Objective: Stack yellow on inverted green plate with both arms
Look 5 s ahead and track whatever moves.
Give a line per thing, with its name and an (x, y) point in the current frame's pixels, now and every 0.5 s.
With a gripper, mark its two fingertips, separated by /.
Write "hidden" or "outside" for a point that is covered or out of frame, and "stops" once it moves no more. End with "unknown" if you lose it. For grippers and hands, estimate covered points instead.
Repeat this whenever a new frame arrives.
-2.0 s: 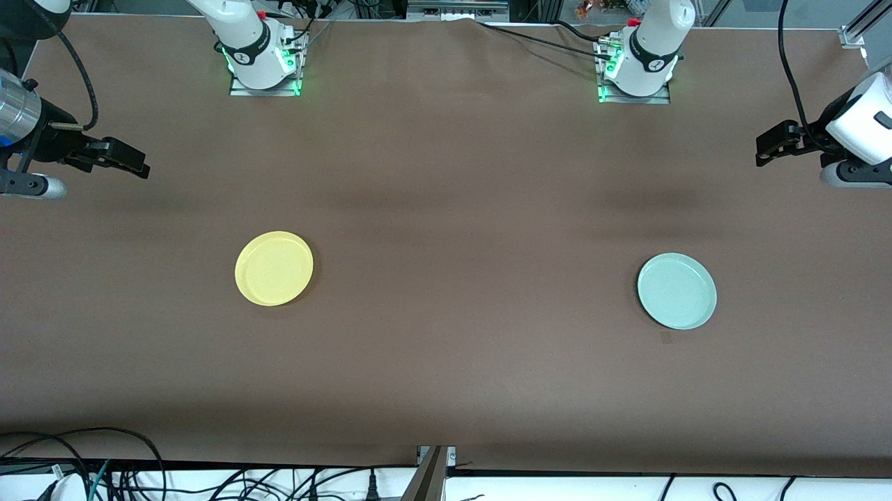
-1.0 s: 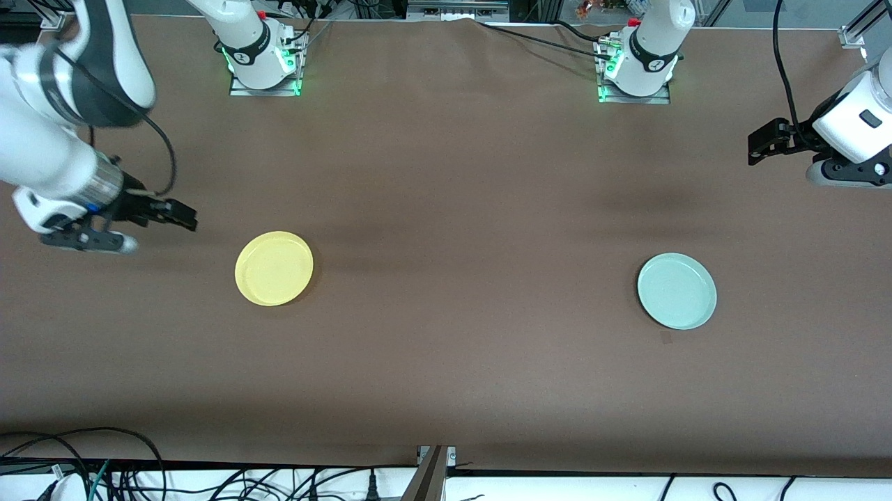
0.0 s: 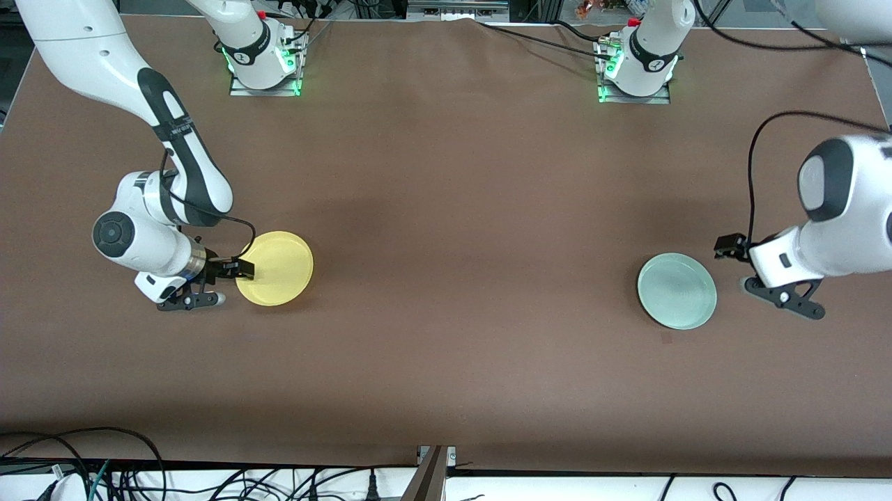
yellow plate: (275, 269) (275, 273) (276, 277) (274, 286) (272, 299) (270, 300) (268, 298) (267, 294) (265, 293) (269, 292) (277, 291)
pale green plate: (677, 291) (677, 291) (677, 291) (674, 287) (668, 281) (637, 286) (596, 281) (553, 271) (524, 259) (506, 259) (515, 273)
robot's left gripper: (720, 254)/(763, 273) (716, 289)/(748, 316) (698, 294)/(724, 318) (700, 302)/(710, 311) (697, 310)/(698, 312) (662, 315)/(663, 317) (617, 300)/(618, 301) (565, 270)/(566, 270) (531, 251)/(537, 252) (472, 252)/(507, 259) (480, 275)/(517, 284)
robot's right gripper: (214, 281)/(249, 277) (229, 280)/(249, 278) (240, 279)/(241, 279) (236, 288)/(238, 288) (231, 295)/(232, 295) (229, 295)/(230, 295) (227, 291)/(228, 292) (226, 288)/(227, 288) (221, 288)/(222, 288) (227, 284)/(228, 284) (236, 283)/(237, 283)

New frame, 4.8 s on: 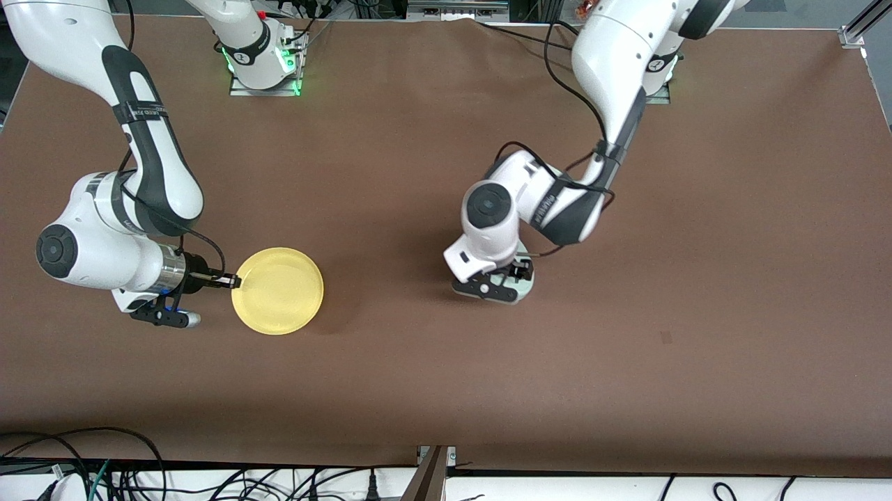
yellow plate: (277, 291) (277, 291) (310, 288) (355, 283) (417, 274) (479, 265) (521, 266) (530, 264) stops
pale green plate: (505, 269) (530, 278) stops
robot's left gripper: (476, 269)/(514, 277) (474, 273)/(510, 281) (558, 290)/(601, 297) (663, 257)/(717, 265) (737, 171)/(797, 178) (756, 175)/(816, 179) (768, 174)/(828, 177) stops
robot's right gripper: (236, 283)/(237, 283) (236, 283)/(237, 283) (256, 280)/(257, 280) (327, 277)/(327, 277) (427, 264)/(428, 264) (474, 238)/(475, 239) (488, 249)/(489, 249) (497, 249)/(498, 249) (491, 248)/(506, 255) (458, 256)/(488, 273) (325, 259)/(358, 287)

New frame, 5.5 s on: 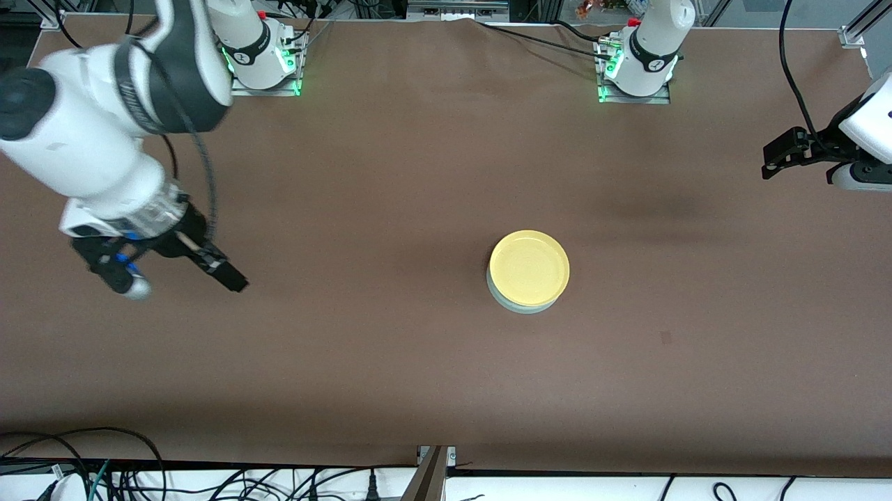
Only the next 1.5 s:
robot's right gripper: (209, 257)/(241, 287) (128, 205)/(168, 221) (86, 150)/(138, 151) unknown

